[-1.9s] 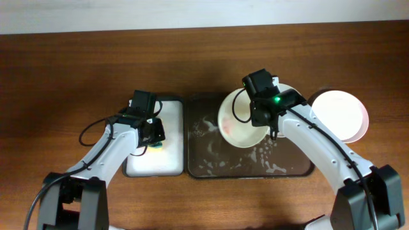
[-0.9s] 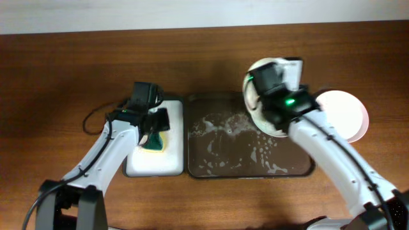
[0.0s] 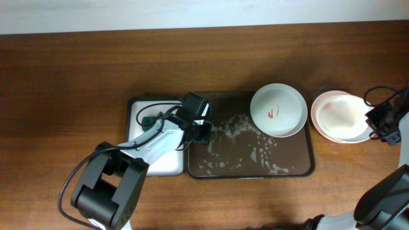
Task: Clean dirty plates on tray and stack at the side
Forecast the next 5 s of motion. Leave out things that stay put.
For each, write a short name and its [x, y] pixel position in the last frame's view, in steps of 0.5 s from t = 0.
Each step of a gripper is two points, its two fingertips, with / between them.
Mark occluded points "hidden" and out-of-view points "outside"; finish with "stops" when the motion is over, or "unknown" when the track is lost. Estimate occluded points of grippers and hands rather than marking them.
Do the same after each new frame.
pale green plate: [279, 110] [279, 110] [270, 110] [263, 109] [263, 109] [244, 125] [238, 125] [238, 124] [238, 124] [232, 127] [222, 132]
green and yellow sponge: [153, 132] [151, 133] [145, 133] [141, 133] [141, 133] [141, 133] [141, 133] [139, 135] [140, 135] [138, 117] [133, 87]
large dark brown tray: [250, 135] [250, 135] [240, 134] [233, 133] stops
small tray of white foam: [155, 137] [151, 136] [144, 135] [138, 135] stops
robot's left gripper: [203, 133]/[203, 133] [189, 135]/[189, 135] [176, 132]/[176, 132] [170, 125]/[170, 125] [167, 123]/[167, 123] [165, 125]/[165, 125] [156, 131]/[156, 131] [129, 135]/[144, 129] [137, 135]/[143, 133] [143, 120]/[143, 120] [134, 100]/[134, 100]
robot's right gripper: [372, 125]/[378, 132] [346, 116]/[352, 122] [320, 113]/[328, 118] [299, 115]/[310, 120] [285, 123]/[290, 125] [260, 126]/[271, 129] [264, 127]/[264, 127] [263, 129]/[263, 129] [263, 129]/[263, 129] [260, 131]/[260, 131] [248, 135]/[248, 135]

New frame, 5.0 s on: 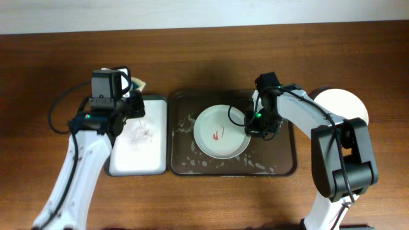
pale green plate: [222, 132] [222, 132] [222, 132] [222, 133] [221, 134] [220, 134] [220, 134] [220, 134] [223, 134] [240, 114] [251, 96]
green and yellow sponge: [133, 87] [165, 99] [196, 111] [215, 124] [205, 126] [173, 119] [157, 130] [153, 133] stops
robot's left gripper: [134, 100]/[134, 100] [132, 97]/[132, 97] [183, 115]/[183, 115] [228, 123]/[228, 123] [211, 132]/[211, 132] [173, 119]/[173, 119] [146, 132]/[162, 131] [150, 147]/[154, 147] [135, 134]/[165, 132] stops
robot's right gripper: [248, 135]/[248, 135] [248, 135]/[248, 135] [248, 135]/[248, 135] [248, 135]/[248, 135] [246, 136]/[246, 136] [245, 137]/[248, 137] [246, 137]/[248, 137] [246, 137]/[248, 137] [247, 136]/[247, 136] [281, 107]/[281, 107] [277, 95]/[277, 95]

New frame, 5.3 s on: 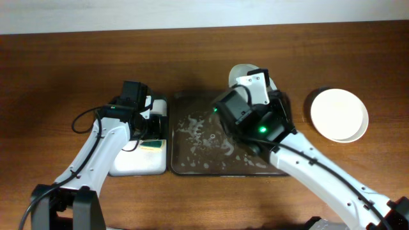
pale green plate: [253, 89] [321, 93] [337, 111] [340, 115] stops
robot's left gripper: [135, 133]/[165, 131] [135, 133]/[165, 131] [136, 131]/[165, 129] [129, 138]/[160, 133] [113, 154]/[148, 152] [113, 154]/[148, 152] [113, 154]/[148, 152] [113, 154]/[148, 152] [112, 155]/[147, 153] [102, 143]/[136, 140] [110, 145]/[145, 147]
robot's right gripper: [278, 93]/[278, 93] [346, 109]/[346, 109] [327, 103]/[346, 124] [268, 126]/[299, 126] [293, 148]/[330, 145] [297, 143]/[335, 139] [280, 139]/[313, 133] [278, 142]/[310, 137] stops

